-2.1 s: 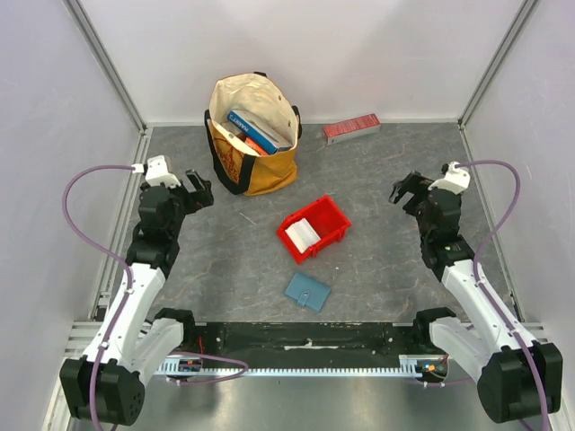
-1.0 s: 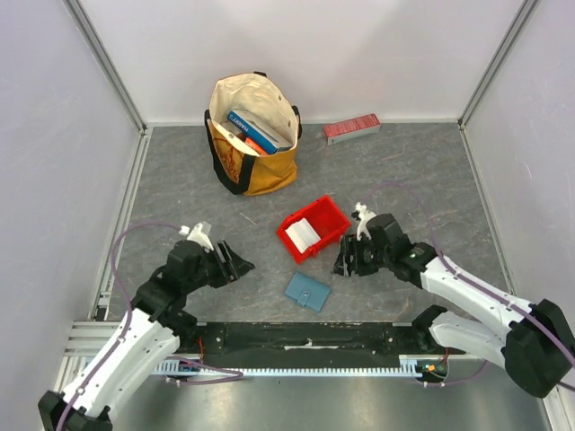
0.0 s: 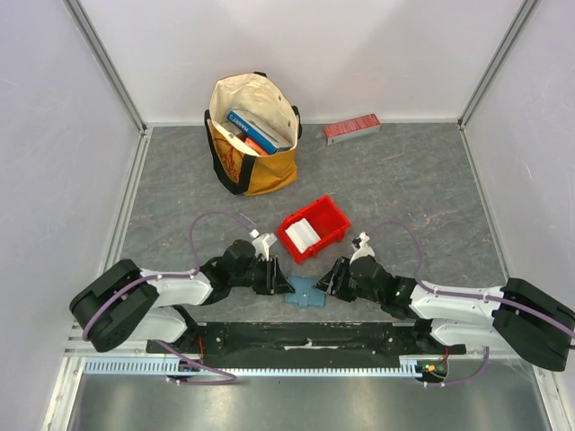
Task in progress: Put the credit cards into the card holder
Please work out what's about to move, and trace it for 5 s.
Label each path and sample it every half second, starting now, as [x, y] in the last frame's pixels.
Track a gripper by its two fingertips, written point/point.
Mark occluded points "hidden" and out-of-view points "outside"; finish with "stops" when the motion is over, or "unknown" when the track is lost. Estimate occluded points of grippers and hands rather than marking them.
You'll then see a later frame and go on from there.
robot's left gripper: [290, 290]/[294, 290] [291, 307]/[293, 307] [278, 284]/[296, 286] [293, 290]/[303, 293] [292, 300]/[295, 301] [296, 299]/[303, 302] [297, 301]/[303, 303] stops
robot's right gripper: [313, 287]/[322, 290] [313, 283]/[321, 284] [321, 291]/[334, 291] [309, 302]/[320, 306] [312, 302]/[313, 302] [316, 301]/[316, 301] [315, 302]/[315, 302] [313, 303]/[314, 304] [313, 291]/[318, 288] [313, 300]/[320, 295] [310, 302]/[317, 297]

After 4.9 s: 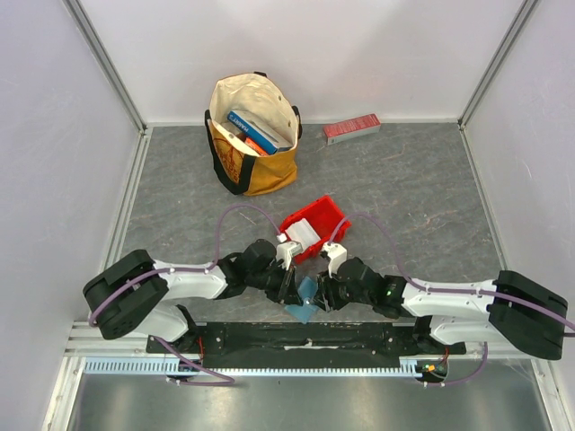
blue card holder: [305, 300] [302, 302] [300, 303] [299, 302] [297, 304] [295, 306] [293, 308] [290, 306] [285, 291] [281, 288] [280, 289]
robot's left gripper: [301, 303]/[302, 303] [299, 307]/[299, 308] [299, 305]/[299, 306] [300, 305]/[300, 305] [296, 306]/[296, 306] [292, 307]/[293, 307] [291, 306]/[292, 306] [286, 306]/[287, 306] [279, 290]/[279, 290] stops
robot's right gripper: [311, 302]/[319, 297] [308, 301]/[312, 298] [309, 312]/[312, 308] [306, 311]/[311, 306] [306, 310]/[306, 310] [300, 318]/[300, 318] [296, 326]/[296, 326] [303, 326]/[304, 326] [323, 314]/[328, 312] [281, 289]/[288, 287] [283, 287]/[288, 286]

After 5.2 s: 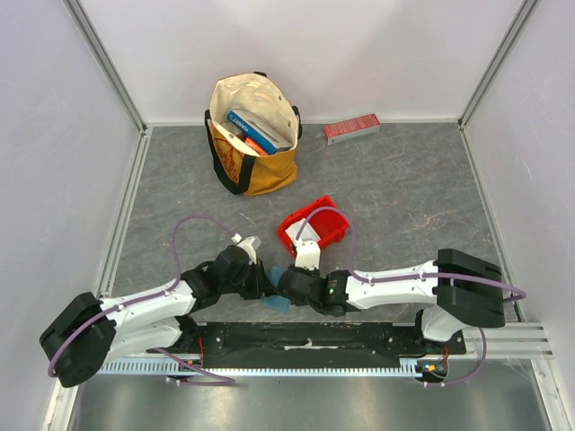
blue card holder: [280, 289] [280, 290] [283, 292] [291, 294] stops
robot's left gripper: [276, 292]/[276, 292] [275, 292]/[279, 292] [261, 286]/[278, 283] [249, 280]/[272, 277] [272, 249]/[277, 247] [283, 247]/[285, 247] [292, 245]/[293, 244] [297, 242]/[297, 242] stops
robot's right gripper: [291, 290]/[296, 289] [308, 295]/[312, 295] [316, 295]/[320, 294] [322, 268]/[340, 265] [311, 219]/[333, 216] [306, 221]/[326, 217] [304, 223]/[324, 219] [307, 225]/[327, 221] [305, 230]/[323, 226] [308, 229]/[323, 226] [312, 226]/[322, 225]

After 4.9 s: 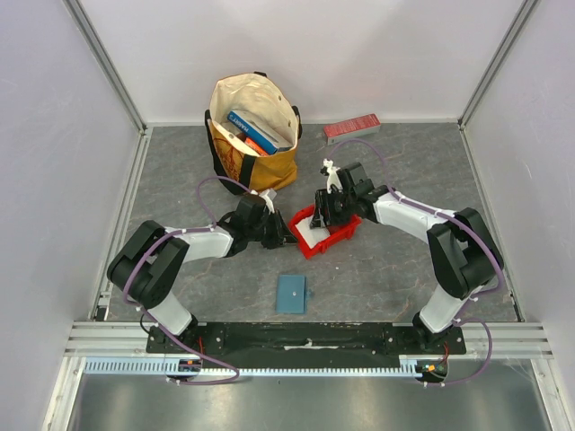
black credit card: hidden hidden hidden [332, 216] [342, 211] [345, 268] [340, 283] [337, 284] [342, 282] [341, 283] hidden
robot's left gripper: [297, 242]/[298, 242] [298, 242]/[299, 242] [299, 242]/[299, 242] [298, 242]/[300, 242] [292, 242]/[303, 238] [273, 245]/[289, 242] [255, 265]/[272, 261] [254, 270]/[272, 266] [255, 271]/[272, 267] [258, 273]/[269, 271] [261, 279]/[261, 279]
robot's right gripper: [312, 227]/[322, 225] [317, 224]/[322, 223] [322, 221]/[323, 220] [331, 215]/[331, 215] [347, 200]/[347, 200] [346, 266]/[346, 266] [340, 280]/[340, 280] [339, 281]/[339, 281] [342, 281]/[342, 281] [337, 282]/[337, 282] [292, 290]/[292, 290]

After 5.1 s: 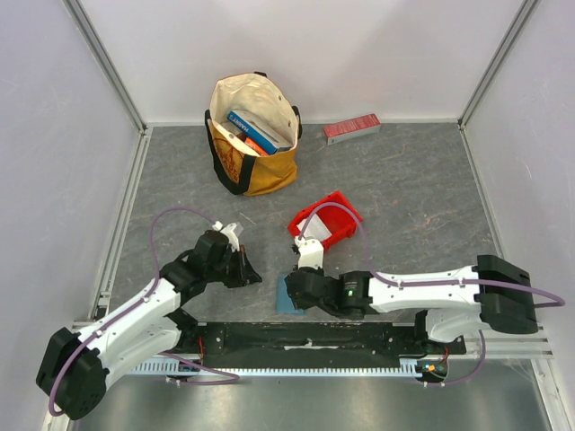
black credit card: hidden hidden hidden [304, 294] [293, 291] hidden [283, 295] [282, 295] [283, 292] [287, 288] [300, 278]
robot's left gripper: [261, 279]/[261, 279] [262, 285]/[262, 285] [266, 288]/[266, 288] [271, 292]/[271, 292] [276, 291]/[276, 291] [276, 287]/[282, 286] [271, 275]/[285, 273] [268, 283]/[279, 281] [268, 290]/[272, 289] stops
robot's right gripper: [293, 291]/[293, 291] [311, 294]/[311, 294] [310, 296]/[310, 296] [304, 296]/[304, 296] [294, 293]/[294, 293] [290, 295]/[290, 295] [285, 294]/[285, 294] [285, 294]/[285, 294] [285, 294]/[285, 294] [284, 294]/[284, 294] [305, 278]/[305, 278]

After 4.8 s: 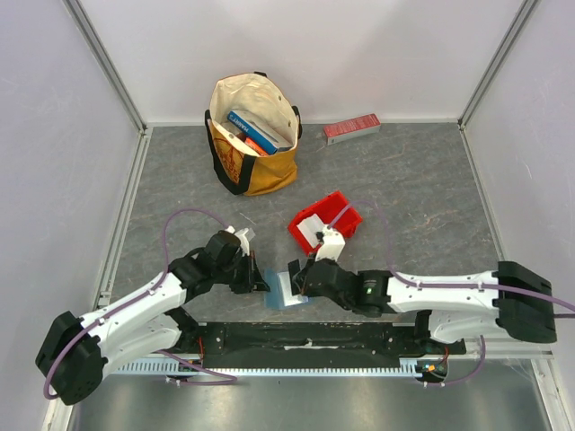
black credit card: [296, 277] [309, 283] [312, 285] [317, 284] [314, 284] [285, 281] [281, 281] [279, 280] [281, 280] [282, 279] hidden
robot's right gripper: [295, 277]/[295, 277] [311, 282]/[311, 282] [314, 282]/[314, 282] [318, 283]/[318, 283] [310, 285]/[310, 285] [284, 281]/[284, 281] [286, 277]/[286, 277] [280, 281]/[280, 281] [279, 280]/[279, 280] [280, 279]/[280, 279] [291, 278]/[291, 278]

